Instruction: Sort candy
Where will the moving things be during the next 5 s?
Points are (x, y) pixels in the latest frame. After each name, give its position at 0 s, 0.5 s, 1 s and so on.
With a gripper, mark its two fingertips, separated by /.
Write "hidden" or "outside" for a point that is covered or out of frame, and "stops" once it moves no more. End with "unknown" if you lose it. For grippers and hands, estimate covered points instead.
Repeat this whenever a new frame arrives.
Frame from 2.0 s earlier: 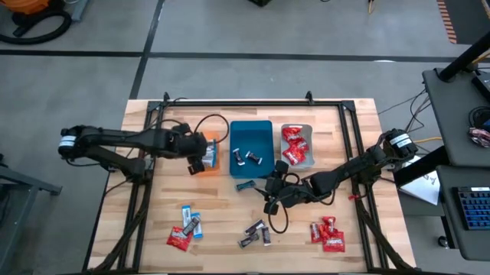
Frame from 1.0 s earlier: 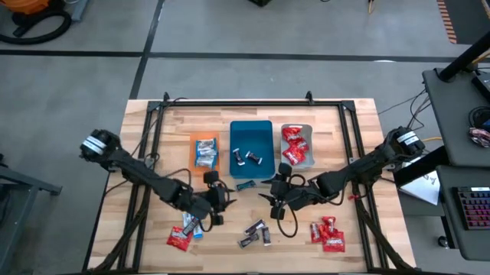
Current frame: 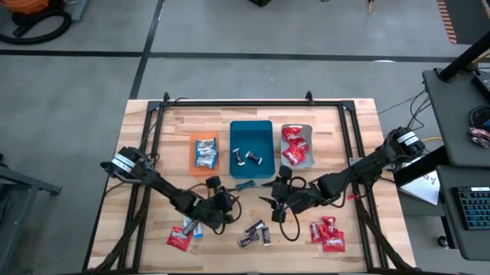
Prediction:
robot's left gripper: (236, 190)/(238, 196) (237, 188)/(240, 194) (238, 187)/(240, 192) (239, 191)/(239, 191) (237, 198)/(237, 198) (237, 194)/(238, 196) (235, 189)/(239, 197) (237, 189)/(240, 196) (239, 194)/(239, 195) (243, 201)/(243, 201) (244, 201)/(244, 201)
robot's right gripper: (260, 196)/(262, 186) (260, 196)/(262, 186) (260, 196)/(262, 186) (260, 196)/(262, 186) (260, 196)/(262, 186) (260, 196)/(262, 186) (260, 196)/(262, 186) (260, 196)/(262, 186) (260, 196)/(262, 186) (256, 204)/(256, 194) (250, 206)/(249, 197)

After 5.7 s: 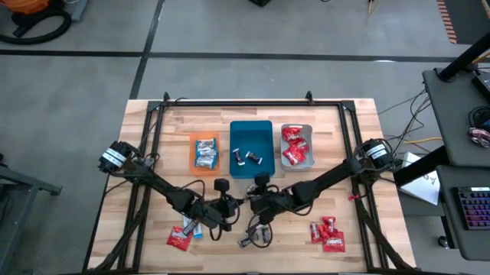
dark brown candy bar: (250, 193) (247, 188) (241, 170) (243, 149) stops
robot's left gripper: (243, 201)/(243, 201) (241, 197)/(241, 199) (227, 178)/(229, 186) (208, 179)/(211, 187) (192, 214)/(194, 222) (188, 224)/(191, 232) (191, 218)/(195, 226) (190, 217)/(194, 225) (192, 217)/(195, 225) (193, 220)/(193, 221) (198, 218)/(199, 219)
robot's right gripper: (248, 195)/(248, 193) (246, 195)/(246, 195) (236, 174)/(236, 174) (246, 138)/(246, 138) (245, 144)/(246, 141) (247, 147)/(249, 140) (246, 154)/(248, 146) (246, 156)/(248, 149) (246, 157)/(248, 149) (246, 157)/(248, 149) (250, 160)/(251, 153)

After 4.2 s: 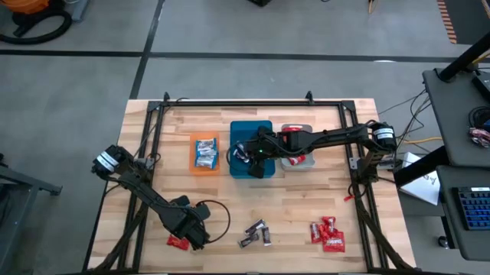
robot's left gripper: (193, 219)/(195, 223) (193, 221)/(194, 221) (207, 207)/(207, 208) (228, 167)/(228, 168) (247, 143)/(247, 144) (254, 139)/(254, 140) (253, 138)/(254, 143) (255, 149)/(256, 155) (253, 160)/(254, 166) (235, 169)/(235, 175) (231, 172)/(231, 177)
robot's right gripper: (246, 157)/(248, 149) (246, 157)/(248, 150) (257, 163)/(258, 156) (270, 177)/(271, 169) (283, 200)/(284, 193) (302, 215)/(304, 208) (307, 223)/(310, 215) (313, 225)/(319, 220) (320, 235)/(326, 230) (321, 232)/(326, 229) (323, 225)/(323, 224)

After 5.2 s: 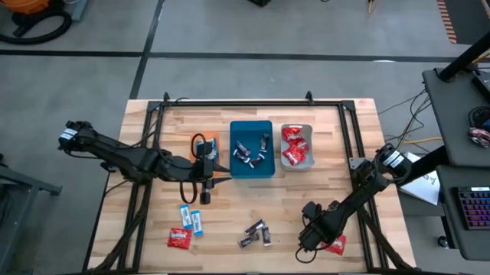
small red candy bar: hidden (296, 191) (292, 169) hidden hidden hidden hidden (290, 157) stops
robot's left gripper: (232, 172)/(232, 177) (231, 172)/(232, 177) (230, 173)/(231, 178) (223, 178)/(223, 182) (218, 183)/(219, 187) (202, 195)/(203, 199) (204, 211)/(205, 215) (232, 218)/(232, 224) (241, 235)/(241, 245) stops
robot's right gripper: (322, 224)/(322, 224) (309, 205)/(309, 205) (296, 163)/(296, 163) (300, 135)/(300, 135) (302, 133)/(302, 133) (295, 139)/(295, 139) (288, 160)/(288, 159) (284, 195)/(284, 195) (292, 214)/(292, 214) stops

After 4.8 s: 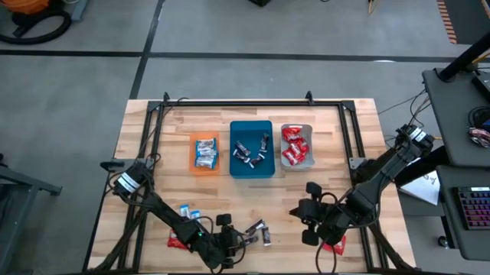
dark brown candy bar: (248, 241) (247, 241) (245, 238) (244, 206) (245, 160) (247, 144) (244, 143) stops
robot's left gripper: (244, 236)/(245, 245) (242, 239)/(242, 242) (240, 242)/(240, 243) (238, 210)/(238, 211) (243, 161)/(243, 161) (243, 142)/(244, 143) (242, 138)/(243, 144) (245, 172)/(246, 178) (240, 188)/(240, 194) (234, 188)/(233, 195) (224, 180)/(225, 186)
robot's right gripper: (291, 213)/(291, 213) (290, 212)/(290, 212) (290, 212)/(290, 212) (290, 209)/(290, 209) (288, 201)/(288, 201) (288, 200)/(288, 200) (288, 200)/(288, 200) (287, 198)/(287, 198) (285, 197)/(285, 196) (312, 211)/(312, 211) (340, 215)/(340, 215)

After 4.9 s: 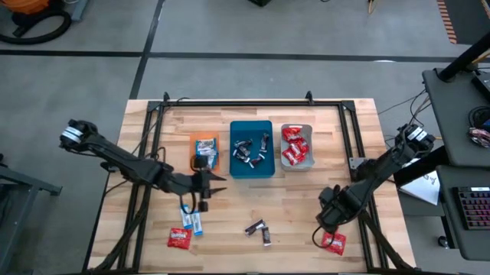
small red candy bar: hidden hidden hidden hidden hidden (299, 156) (297, 145) (295, 137) stops
robot's left gripper: (226, 181)/(226, 188) (224, 178)/(224, 185) (224, 178)/(225, 185) (224, 177)/(225, 183) (224, 174)/(226, 180) (225, 174)/(227, 180) (227, 173)/(228, 179) (227, 173)/(228, 179) (227, 174)/(228, 180) (216, 196)/(217, 201) (186, 218)/(190, 222)
robot's right gripper: (341, 215)/(341, 215) (334, 219)/(341, 213) (330, 220)/(339, 214) (332, 216)/(338, 213) (331, 214)/(331, 214) (298, 180)/(298, 180) (299, 128)/(299, 128) (304, 124)/(305, 123) (299, 128)/(305, 125) (289, 150)/(295, 145) (287, 156)/(292, 151)

